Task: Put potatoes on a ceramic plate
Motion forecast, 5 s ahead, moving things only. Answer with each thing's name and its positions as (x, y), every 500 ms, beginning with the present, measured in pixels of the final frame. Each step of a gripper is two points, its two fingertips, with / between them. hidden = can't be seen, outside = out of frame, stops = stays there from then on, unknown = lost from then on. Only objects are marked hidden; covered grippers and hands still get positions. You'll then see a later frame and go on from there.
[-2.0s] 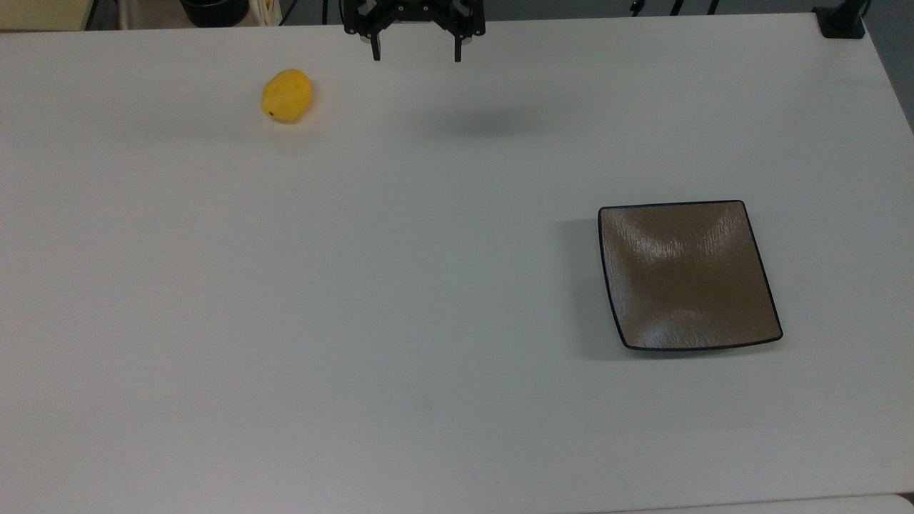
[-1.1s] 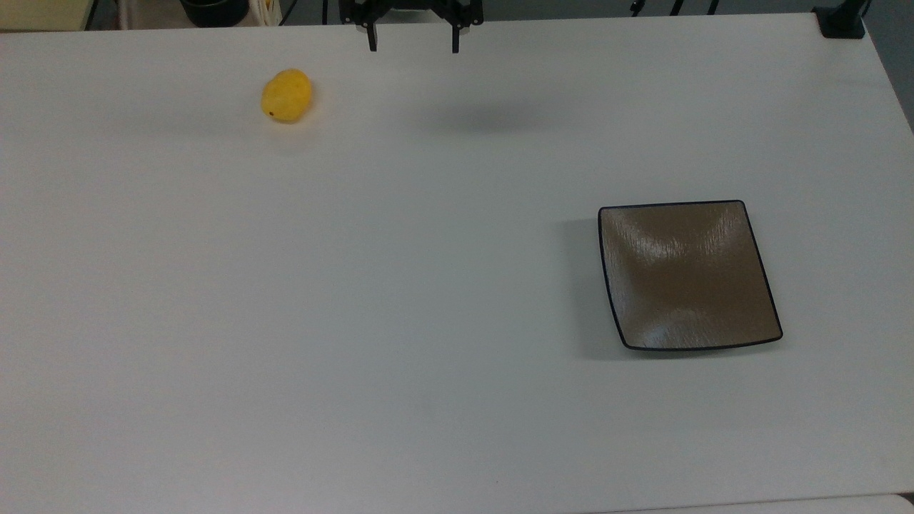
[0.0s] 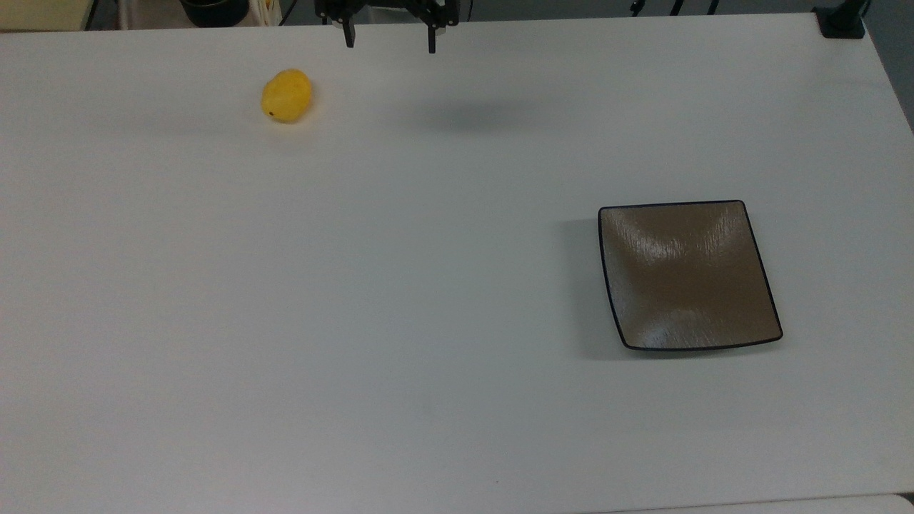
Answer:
yellow potato: (287, 96) (287, 96) (287, 96) (287, 96) (287, 96) (287, 96) (287, 96) (287, 96) (286, 96) (279, 96) (268, 94)
gripper: (355, 42)/(429, 48) (320, 52)/(389, 63) (275, 53)/(339, 70) (250, 63)/(308, 85) (252, 63)/(304, 90) (252, 64)/(303, 88) (251, 65)/(301, 85) (252, 73)/(302, 93) (259, 89)/(305, 107) (265, 93)/(298, 107) (256, 93)/(290, 107)

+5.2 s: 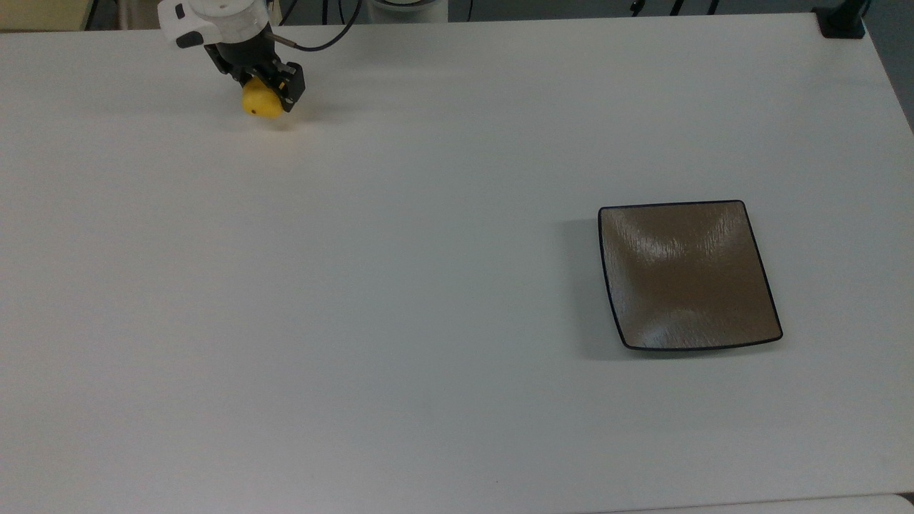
yellow potato: (264, 93) (292, 105) (409, 118) (582, 152) (658, 222) (673, 255) (681, 275) (684, 271) stops
gripper: (253, 94)/(287, 108) (269, 108)/(302, 120) (394, 119)/(433, 126) (580, 155)/(625, 157) (651, 235)/(696, 241) (649, 249)/(706, 258) (644, 230)/(714, 238) (576, 136)/(648, 143) (498, 77)/(565, 79) (401, 60)/(472, 65) (376, 54)/(447, 60)

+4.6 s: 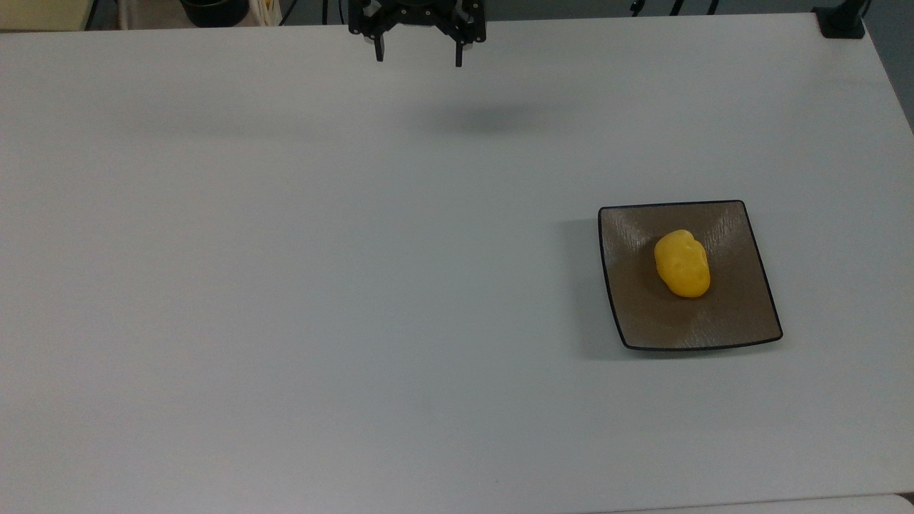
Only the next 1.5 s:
gripper: (387, 56)/(458, 62) (374, 54)/(445, 60) (372, 54)/(443, 60) (337, 52)/(409, 60)

